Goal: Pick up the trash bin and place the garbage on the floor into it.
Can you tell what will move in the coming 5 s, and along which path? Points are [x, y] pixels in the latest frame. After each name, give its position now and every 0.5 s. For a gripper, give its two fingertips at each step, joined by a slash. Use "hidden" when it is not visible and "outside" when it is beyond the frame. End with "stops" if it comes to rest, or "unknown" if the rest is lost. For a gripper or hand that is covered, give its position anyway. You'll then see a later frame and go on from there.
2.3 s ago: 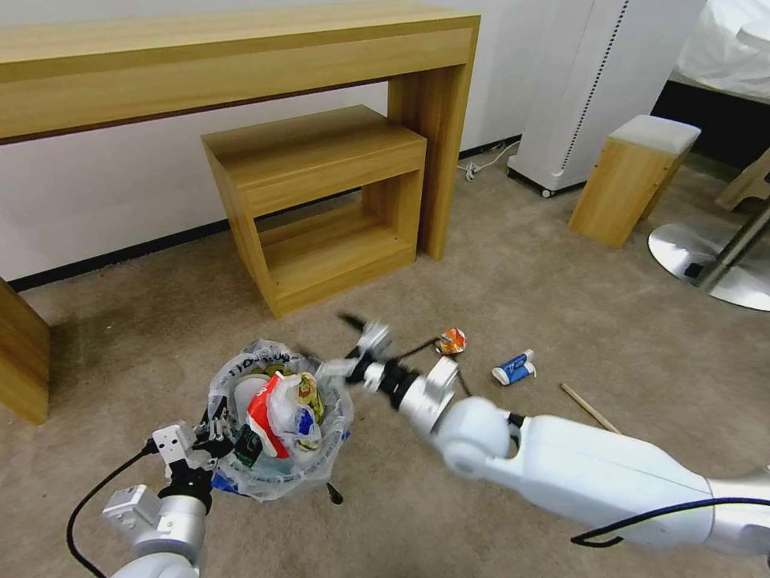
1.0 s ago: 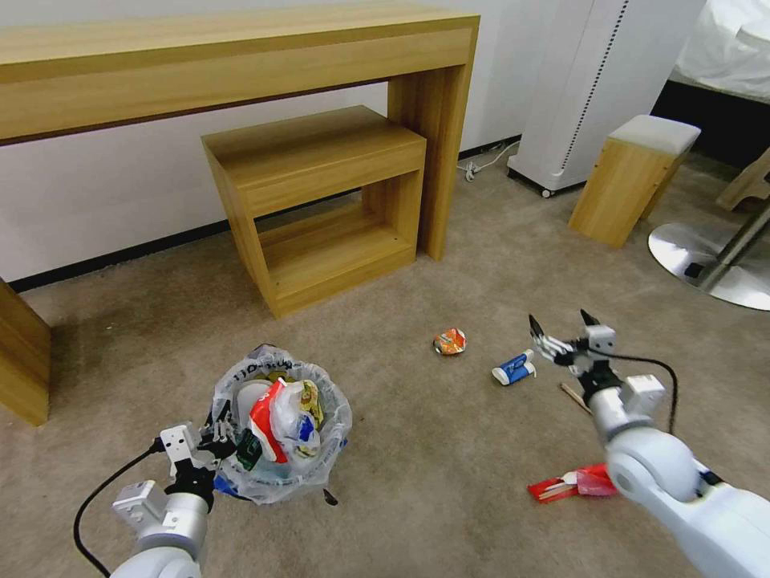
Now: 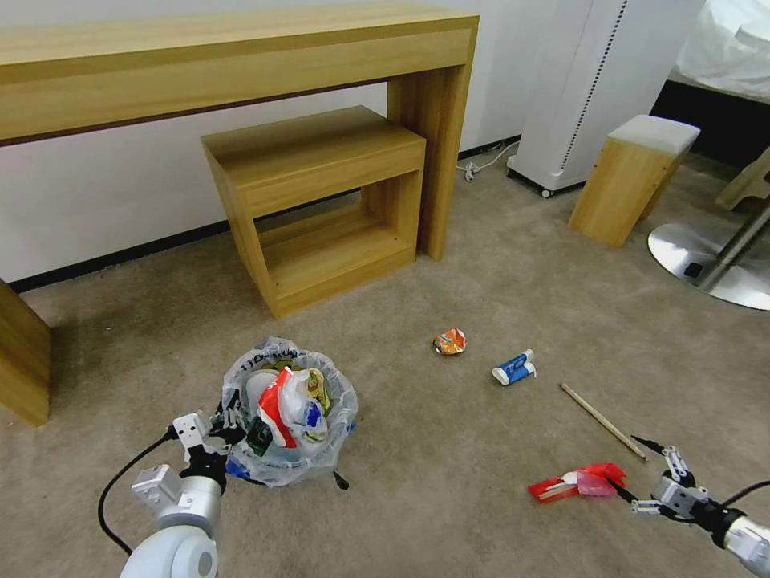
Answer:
red plastic packet: [579, 482] [579, 482] [579, 482] [576, 482] [568, 482] [570, 484] [545, 461] [452, 340] [349, 326] [263, 346] [220, 377]
robot's right gripper: [636, 439]/[611, 482] [608, 459]/[586, 499] [600, 454]/[577, 491] [589, 463]/[567, 498] [571, 471]/[558, 493] [565, 485]/[564, 487] [542, 458]/[542, 458] [457, 342]/[457, 342] [353, 319]/[353, 319] [274, 339]/[274, 339] [208, 384]/[208, 384]

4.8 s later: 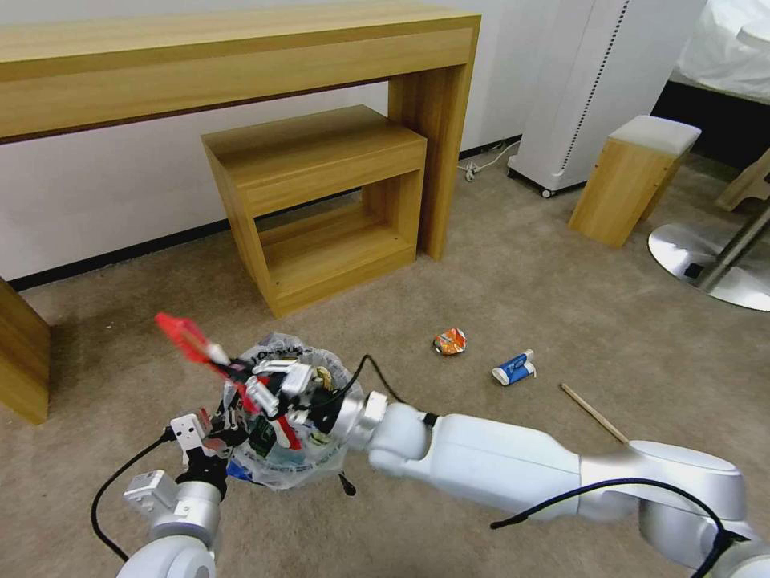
trash bin with plastic liner: [292, 412] [291, 408] [290, 407] [290, 406] [288, 411] [286, 421] stops
red plastic packet: [214, 364] [228, 396] [236, 410] [241, 410] [243, 413] [242, 418] [241, 418] [240, 411] stops
robot's left gripper: [240, 391]/[241, 391] [235, 388]/[237, 388] [234, 388]/[236, 387] [236, 387]/[238, 387] [231, 388]/[232, 388] [226, 400]/[228, 399] [231, 405]/[233, 405] [218, 395]/[220, 395] [226, 398]/[228, 397] stops
robot's right gripper: [217, 363]/[216, 364] [226, 403]/[226, 403] [247, 407]/[247, 408] [270, 382]/[255, 411] [287, 363]/[256, 422] [314, 341]/[281, 395] [337, 322]/[302, 371] [348, 308]/[312, 352] [474, 285]/[430, 297] [553, 293]/[504, 303] [568, 294]/[516, 305]

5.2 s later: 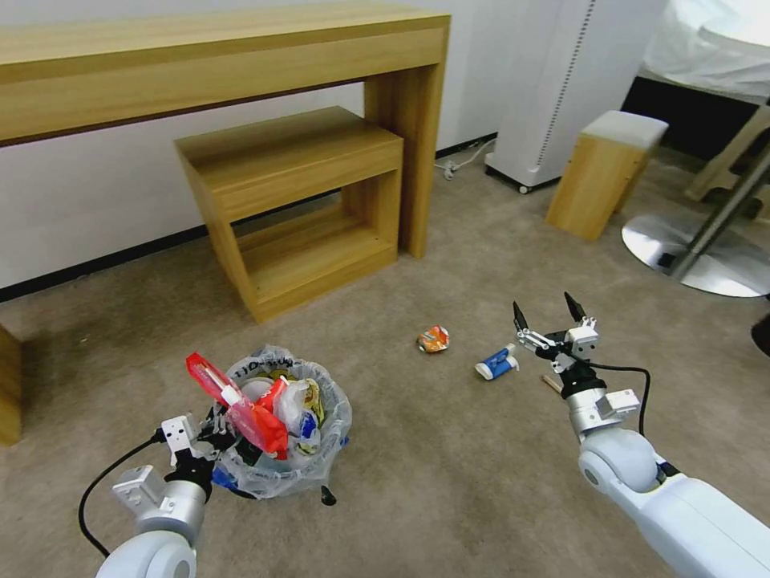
trash bin with plastic liner: [282, 423] [282, 423] [283, 423] [284, 423] [285, 423] [285, 421] [284, 418] [277, 414] [271, 411] [269, 413] [268, 417]
red plastic packet: [241, 407] [241, 407] [242, 407] [244, 408] [244, 408] [244, 405] [242, 403] [237, 400] [229, 397] [226, 399] [225, 403]
crushed blue paper cup: [497, 364] [464, 355] [435, 350] [429, 354] [429, 367] [433, 392] [436, 409] [437, 425] stops
crushed orange can: [433, 340] [400, 337] [371, 337] [365, 342] [363, 355] [362, 377] [363, 393] [362, 408] stops
robot's left gripper: [229, 398]/[230, 398] [230, 400]/[231, 399] [230, 400]/[232, 400] [231, 401]/[233, 401] [232, 401]/[234, 400] [232, 398]/[233, 398] [231, 396]/[232, 395] [219, 391]/[220, 390] [219, 389]/[221, 389] [214, 393]/[216, 392] [213, 397]/[215, 397]
robot's right gripper: [568, 294]/[517, 304] [567, 297]/[515, 307] [571, 296]/[519, 307] [574, 297]/[522, 307] [575, 302]/[523, 311] [569, 304]/[518, 313] [566, 302]/[515, 311] [561, 305]/[511, 314] [555, 307]/[506, 316] [512, 366]/[468, 369] [476, 409]/[440, 400]

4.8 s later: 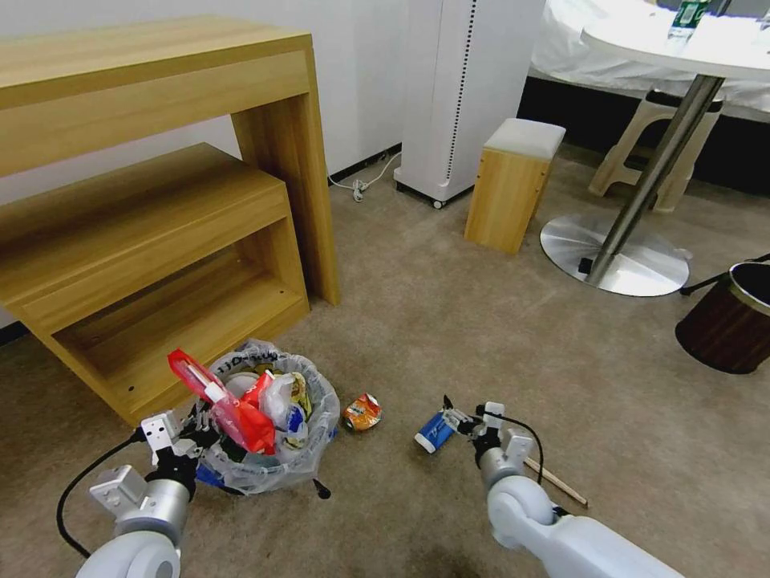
trash bin with plastic liner: [268, 417] [268, 417] [273, 415] [275, 415] [273, 416] [278, 414] [280, 410] [281, 407] [277, 410] [271, 412] [264, 415]
red plastic packet: [225, 403] [224, 403] [229, 402] [232, 401] [231, 403] [235, 401] [238, 396] [244, 398] [242, 404] [236, 409] [229, 412]
crushed blue paper cup: [438, 430] [438, 430] [439, 430] [441, 413] [424, 339] [344, 315] [285, 378] [286, 402] [284, 408] [279, 412] [272, 415]
robot's left gripper: [213, 395]/[215, 394] [213, 396]/[215, 395] [218, 395]/[219, 394] [220, 394]/[222, 394] [219, 396]/[220, 396] [223, 394]/[225, 393] [225, 388]/[226, 387] [226, 386]/[228, 385] [221, 388]/[222, 388] [219, 392]/[221, 392] [218, 395]/[220, 395]
robot's right gripper: [491, 399]/[451, 393] [460, 417]/[427, 407] [445, 426]/[431, 422] [453, 424]/[453, 424] [442, 342]/[442, 342] [349, 324]/[349, 324] [300, 386]/[300, 386] [299, 405]/[299, 406] [295, 400]/[285, 412] [321, 366]/[291, 397] [401, 293]/[359, 309]

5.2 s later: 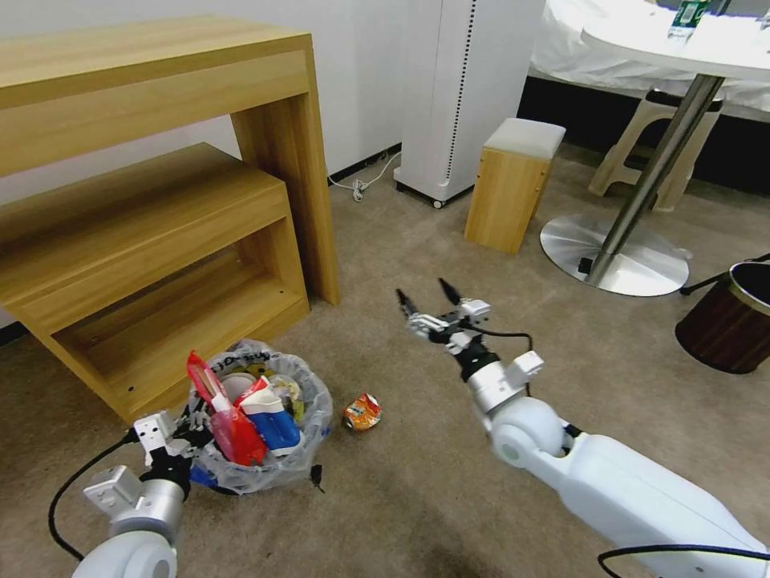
trash bin with plastic liner: [261, 417] [251, 419] [241, 421] [233, 422] [232, 420] [224, 418] [225, 418] [225, 420] [227, 417] [229, 415] [228, 421]
red plastic packet: [226, 413] [216, 415] [206, 417] [198, 419] stops
crushed blue paper cup: [269, 417] [261, 419] [253, 421] [246, 422] [244, 418] [237, 418] [239, 418] stops
crushed orange can: [362, 413] [362, 413] [362, 413] [362, 413] [362, 413] [362, 413] [362, 413] [362, 413] [359, 412] [356, 411] [368, 384]
robot's left gripper: [209, 396]/[211, 395] [174, 403]/[176, 402] [174, 397]/[176, 397] [175, 403]/[177, 403] [172, 400]/[174, 400] [163, 398]/[165, 397] [163, 400]/[165, 399] [165, 402]/[167, 401] [166, 399]/[168, 399] [167, 396]/[169, 395] [168, 404]/[170, 403]
robot's right gripper: [435, 282]/[392, 293] [470, 308]/[428, 315] [453, 370]/[414, 376] [423, 384]/[386, 393] [403, 386]/[370, 400] [392, 389]/[359, 404] [389, 393]/[357, 411] [394, 396]/[368, 411] [380, 399]/[365, 410] [373, 407]/[371, 409] [382, 383]/[380, 385]

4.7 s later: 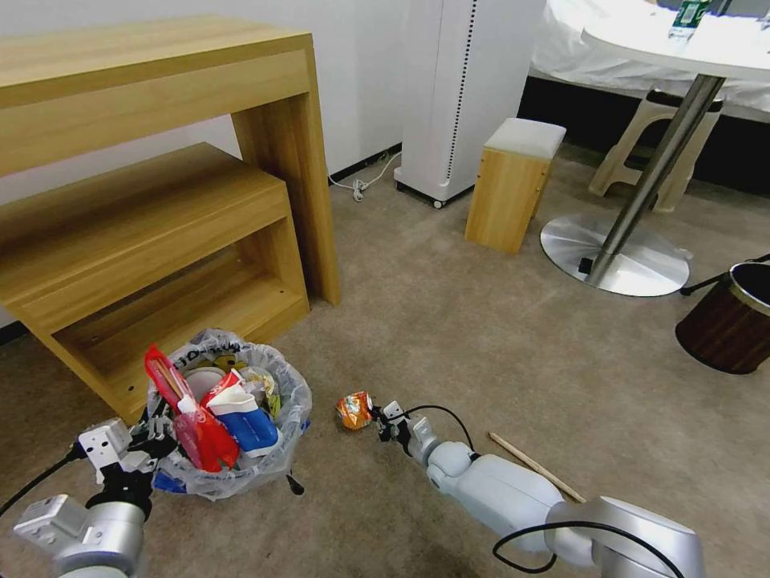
trash bin with plastic liner: [230, 414] [229, 424] [237, 422] [244, 413] [240, 409] [238, 411] [234, 409] [237, 413] [241, 418] [251, 417] [257, 419]
red plastic packet: [192, 413] [195, 420] [203, 417] [209, 409] [207, 406] [210, 407] [209, 405] [213, 409] [218, 413] [233, 411] [237, 414]
crushed blue paper cup: [244, 415] [243, 424] [249, 423] [257, 414] [255, 416] [256, 416] [253, 414] [257, 418] [261, 423] [272, 419] [276, 424]
crushed orange can: [355, 411] [364, 366] [312, 327] [234, 343] [205, 370] [218, 369] [234, 368] [243, 375] [251, 383] [263, 374] [249, 382]
robot's left gripper: [168, 397]/[169, 396] [170, 407]/[172, 406] [181, 398]/[183, 398] [184, 390]/[186, 390] [178, 387]/[180, 387] [176, 388]/[178, 387] [172, 387]/[174, 386] [176, 395]/[178, 394] [178, 395]/[180, 394] [190, 394]/[192, 393] [199, 396]/[200, 395]
robot's right gripper: [371, 408]/[369, 409] [396, 359]/[395, 361] [325, 319]/[323, 322] [254, 340]/[253, 343] [238, 363]/[236, 366] [242, 367]/[240, 370] [262, 365]/[254, 379] [270, 341]/[245, 384] [294, 327]/[262, 374] [309, 322]/[276, 365] [283, 324]/[251, 371]

